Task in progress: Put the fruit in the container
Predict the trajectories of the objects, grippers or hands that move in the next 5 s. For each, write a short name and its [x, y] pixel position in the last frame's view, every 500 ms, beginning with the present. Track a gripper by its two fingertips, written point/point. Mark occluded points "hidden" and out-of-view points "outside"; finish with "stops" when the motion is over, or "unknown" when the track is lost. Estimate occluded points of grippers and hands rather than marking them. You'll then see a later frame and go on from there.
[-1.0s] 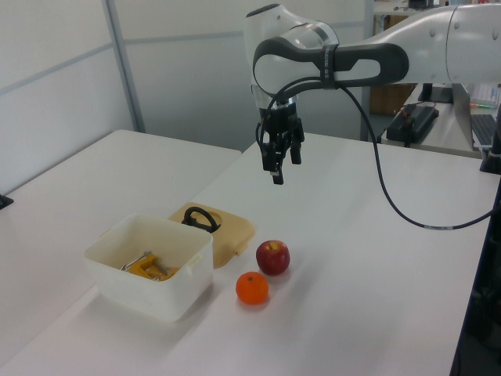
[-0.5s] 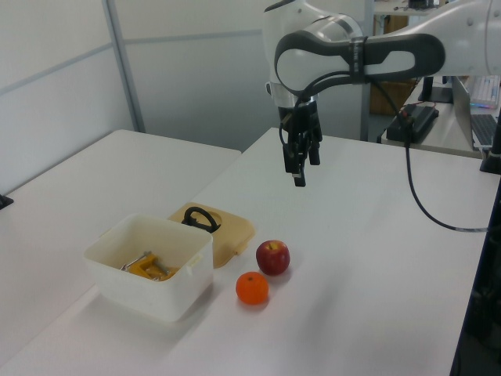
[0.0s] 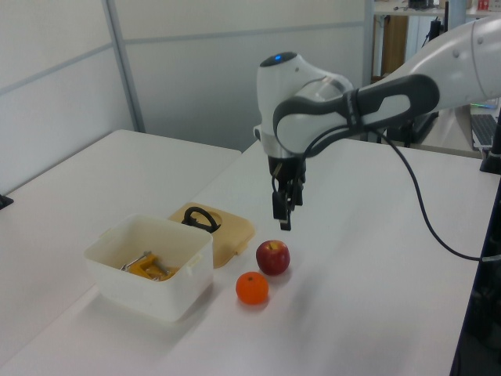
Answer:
red apple: [273, 258] [273, 258] [272, 255] [260, 235] [219, 201] [188, 238] [181, 267] [186, 262] stops
orange: [252, 288] [252, 288] [252, 288] [252, 288] [252, 288] [252, 288] [252, 288] [252, 288] [252, 288] [251, 286] [246, 264]
gripper: [298, 205]/[287, 228] [287, 232]/[276, 256] [284, 241]/[275, 265] [273, 224]/[264, 244] [229, 184]/[214, 200] [206, 210]/[187, 232] [240, 220]/[224, 244] [267, 247]/[256, 273] [265, 265]/[256, 293] [262, 272]/[256, 297] [258, 254]/[251, 275]

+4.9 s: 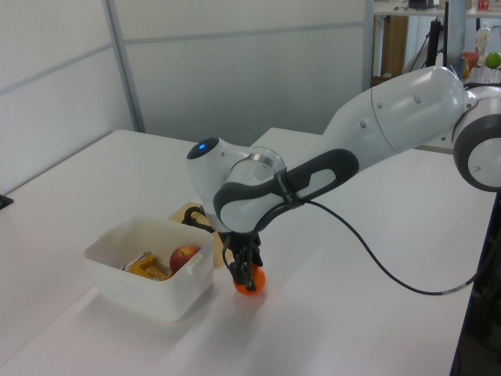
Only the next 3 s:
orange: [249, 279] [228, 222] [193, 215] [193, 234] [193, 244] stops
gripper: [259, 267]/[253, 288] [244, 208]/[232, 226] [206, 212]/[190, 228] [214, 212]/[194, 233] [269, 181]/[253, 203] [279, 182]/[264, 204] [280, 183]/[264, 204]

